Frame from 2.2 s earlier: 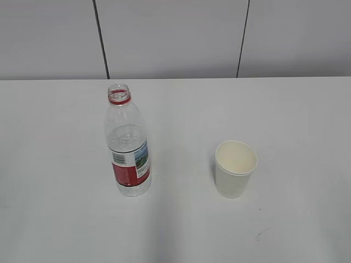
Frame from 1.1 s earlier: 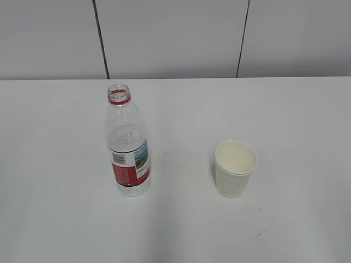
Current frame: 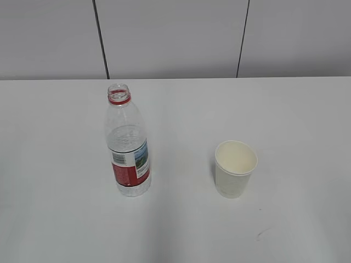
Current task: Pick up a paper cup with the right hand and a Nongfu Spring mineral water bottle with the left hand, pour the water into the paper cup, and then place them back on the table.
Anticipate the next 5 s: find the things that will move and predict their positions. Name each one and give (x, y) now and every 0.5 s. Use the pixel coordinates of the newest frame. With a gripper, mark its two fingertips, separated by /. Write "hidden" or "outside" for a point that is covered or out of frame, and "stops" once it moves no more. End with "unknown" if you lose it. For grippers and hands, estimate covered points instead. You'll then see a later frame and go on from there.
robot's left gripper: outside outside outside outside outside outside outside outside outside outside/(26, 120) (33, 139)/(60, 147)
robot's right gripper: outside outside outside outside outside outside outside (322, 71)/outside (301, 88)/(334, 74) (275, 127)/(301, 113) (278, 167)/(303, 151)

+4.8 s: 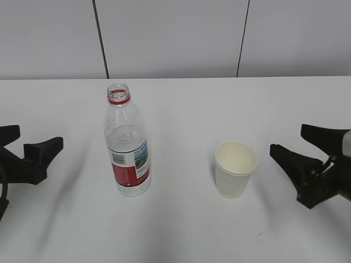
white paper cup: (235, 168) (235, 168) (235, 168) (235, 168) (235, 168) (235, 166) (235, 165) (235, 156) (234, 148) stops
robot's left gripper: (26, 133)/(54, 142) (46, 145)/(71, 155) (47, 145)/(72, 155) (47, 145)/(72, 154) (48, 142)/(73, 152) (48, 139)/(73, 149) (48, 139)/(73, 149) (62, 162)/(84, 173) (83, 155)/(103, 171) (116, 154)/(134, 171) (126, 147)/(144, 163)
robot's right gripper: (274, 150)/(299, 134) (273, 195)/(295, 179) (255, 215)/(276, 194) (243, 209)/(263, 187) (233, 189)/(251, 166) (223, 191)/(238, 167) (218, 183)/(232, 161) (219, 173)/(232, 156) (217, 159)/(230, 143) stops

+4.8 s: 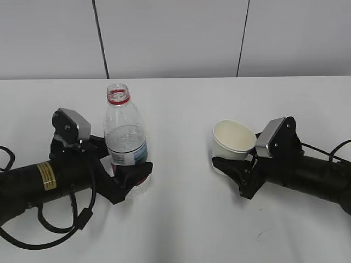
clear water bottle with red label: (128, 144) (125, 141) (124, 141) (124, 120) (126, 93) (130, 80) (133, 71) (131, 74) (130, 79) (130, 83) (131, 86)
white paper cup: (233, 147) (233, 147) (232, 139) (226, 141) (220, 138) (212, 129) (203, 121) (198, 115) (194, 118) (193, 122) (193, 126)
robot's left gripper: (127, 149)/(145, 166) (128, 148)/(143, 161) (131, 151)/(142, 161) (124, 131)/(136, 142) (127, 102)/(137, 114) (125, 80)/(135, 94) (127, 70)/(135, 86) (123, 73)/(130, 90) (124, 76)/(128, 93) (125, 77)/(128, 94) (124, 77)/(126, 95)
robot's right gripper: (217, 160)/(229, 144) (216, 161)/(229, 145) (214, 156)/(226, 140) (210, 158)/(220, 141) (206, 153)/(215, 137) (203, 138)/(210, 122) (192, 135)/(199, 118) (188, 128)/(194, 113) (185, 135)/(191, 118) (185, 142)/(189, 125) (185, 142)/(188, 126)

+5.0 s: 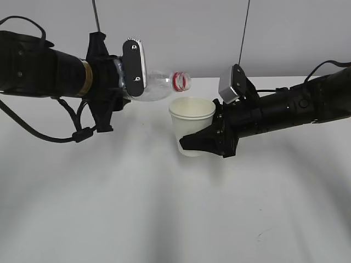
clear water bottle with red label: (131, 85) (131, 87) (131, 88) (130, 89) (130, 89) (131, 90) (133, 91) (134, 92) (133, 91) stops
white paper cup: (192, 125) (193, 130) (194, 135) (194, 138) (195, 142) stops
robot's left gripper: (125, 77)/(126, 95) (125, 76)/(125, 93) (126, 75)/(124, 92) (126, 74)/(124, 92) (126, 73)/(123, 90) (129, 73)/(126, 90) (130, 72)/(126, 88) (131, 70)/(126, 87) (127, 68)/(123, 85) stops
robot's right gripper: (185, 142)/(188, 126) (187, 149)/(189, 132) (188, 152)/(189, 135) (190, 157)/(191, 139) (191, 161)/(191, 143) stops

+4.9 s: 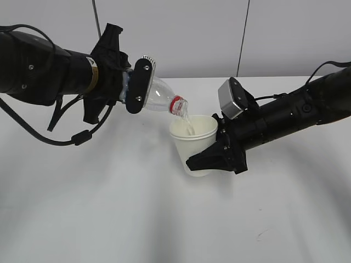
clear water bottle with red label: (132, 89) (132, 89) (132, 89) (132, 89) (136, 90) (139, 91) (139, 88) (140, 82) (138, 76) (130, 76) (130, 77)
white paper cup: (195, 144) (195, 145) (195, 145) (195, 145) (195, 145) (195, 145) (195, 142) (194, 135) (195, 115) (201, 91) (211, 85)
robot's left gripper: (126, 67)/(122, 84) (126, 67)/(122, 84) (126, 67)/(122, 84) (126, 67)/(122, 84) (133, 69)/(128, 85) (133, 69)/(128, 85) (133, 69)/(128, 85) (130, 69)/(131, 86) (131, 77)/(139, 92) (123, 83)/(133, 92) (132, 88)/(141, 96)
robot's right gripper: (191, 163)/(191, 145) (191, 163)/(191, 145) (191, 163)/(191, 145) (191, 163)/(191, 145) (192, 163)/(191, 145) (192, 163)/(191, 145) (192, 164)/(192, 146) (189, 156)/(190, 138) (186, 132)/(191, 115) (188, 103)/(199, 89) (197, 89)/(210, 78)

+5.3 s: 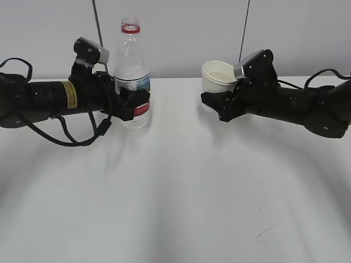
clear water bottle with red label: (133, 77) (137, 85) (142, 97) (142, 100) stops
white paper cup: (219, 87) (219, 101) (218, 111) (219, 112) (217, 113) (216, 115) stops
robot's left gripper: (137, 88)/(146, 95) (143, 97)/(152, 103) (149, 108)/(156, 115) (148, 109)/(155, 116) (144, 108)/(156, 118) (136, 120)/(148, 131) (118, 126)/(132, 138) (84, 118)/(100, 125) (53, 106)/(72, 112) (6, 103)/(31, 108) (8, 100)/(33, 104)
robot's right gripper: (205, 97)/(218, 87) (205, 110)/(218, 100) (205, 118)/(218, 109) (205, 120)/(218, 110) (203, 121)/(220, 109) (205, 130)/(221, 119) (222, 139)/(239, 130) (252, 131)/(271, 125) (278, 101)/(301, 98) (301, 97)/(327, 96) (322, 86)/outside

